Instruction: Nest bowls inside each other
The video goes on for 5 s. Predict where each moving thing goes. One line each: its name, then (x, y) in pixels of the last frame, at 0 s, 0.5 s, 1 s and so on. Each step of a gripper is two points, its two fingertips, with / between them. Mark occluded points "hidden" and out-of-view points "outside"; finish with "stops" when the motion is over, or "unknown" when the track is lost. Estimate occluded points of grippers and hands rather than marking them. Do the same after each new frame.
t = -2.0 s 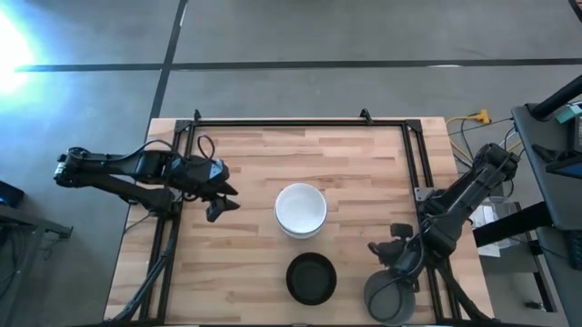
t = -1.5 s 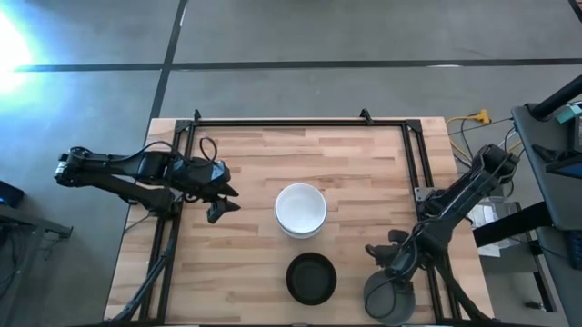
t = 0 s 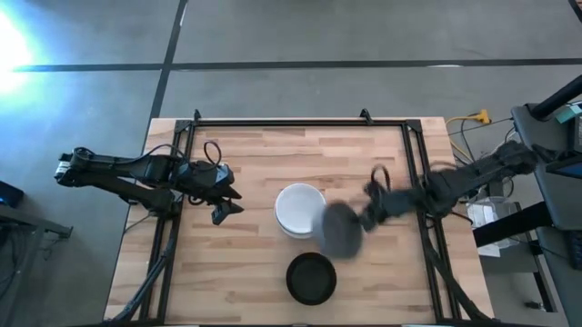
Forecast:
gray bowl: (337, 230) (307, 193) (301, 196) (296, 200) (297, 206) (298, 211) stops
robot's left gripper: (242, 198)/(245, 209) (231, 202)/(233, 213) (226, 200)/(227, 211) (224, 203)/(226, 213) (224, 203)/(226, 214) (225, 204)/(227, 214) (225, 205)/(227, 215) (228, 205)/(231, 215) stops
robot's right gripper: (350, 224)/(350, 224) (322, 177)/(322, 177) (309, 175)/(309, 175) (308, 180)/(308, 180) (315, 191)/(315, 191) (308, 193)/(308, 193) (306, 192)/(309, 187) (291, 188)/(291, 188) (294, 188)/(294, 188) (289, 207)/(289, 207) (316, 244)/(316, 244)

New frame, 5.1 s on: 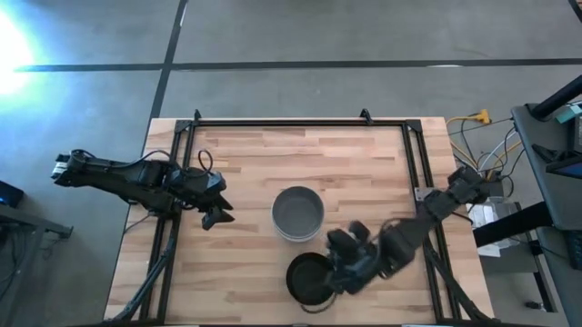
black bowl: (311, 278) (311, 278) (311, 278) (313, 280) (316, 282) (313, 254) (308, 237) (304, 223) (299, 209) stops
robot's left gripper: (233, 209)/(234, 219) (251, 214)/(252, 225) (250, 219)/(250, 230) stops
robot's right gripper: (325, 253)/(325, 253) (332, 282)/(334, 282) (333, 275)/(341, 273) (326, 272)/(334, 270) (333, 272)/(334, 271) (327, 256)/(327, 256) (323, 181)/(323, 181) (317, 193)/(317, 193) (317, 196)/(317, 196) (317, 196)/(319, 195) (297, 180)/(302, 176)

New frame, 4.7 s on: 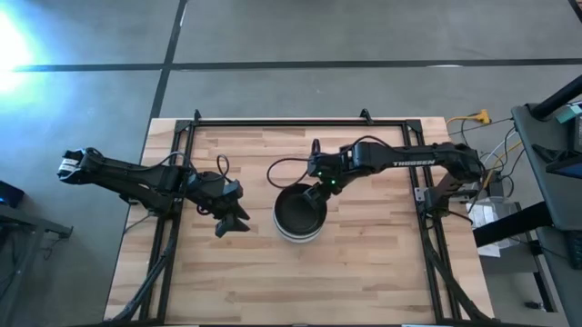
robot's left gripper: (250, 219)/(250, 230) (250, 218)/(251, 228) (250, 218)/(251, 228) (250, 218)/(251, 228) (250, 218)/(251, 228) (250, 218)/(250, 228) (248, 211)/(247, 221) (231, 156)/(222, 170) (190, 134)/(184, 147) (172, 136)/(168, 146) (192, 150)/(184, 159)
robot's right gripper: (316, 196)/(321, 193) (285, 188)/(288, 185) (287, 214)/(289, 211) (287, 215)/(289, 211) (287, 214)/(289, 210) (303, 230)/(305, 226) (292, 210)/(294, 206) (285, 174)/(284, 170) (377, 131)/(375, 127) (422, 125)/(420, 122) (414, 151)/(412, 149)

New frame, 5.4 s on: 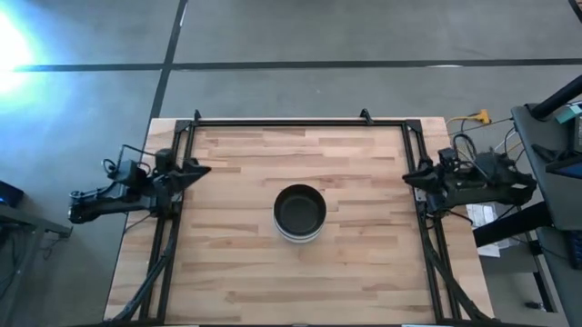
robot's left gripper: (216, 170)/(209, 175) (233, 188)/(229, 192) (236, 201)/(233, 209) (238, 217)/(235, 227) (237, 214)/(233, 223) (225, 216)/(222, 220) (226, 222)/(224, 226) stops
robot's right gripper: (402, 181)/(400, 178) (386, 200)/(385, 198) (370, 205)/(369, 203) (364, 211)/(363, 208) stops

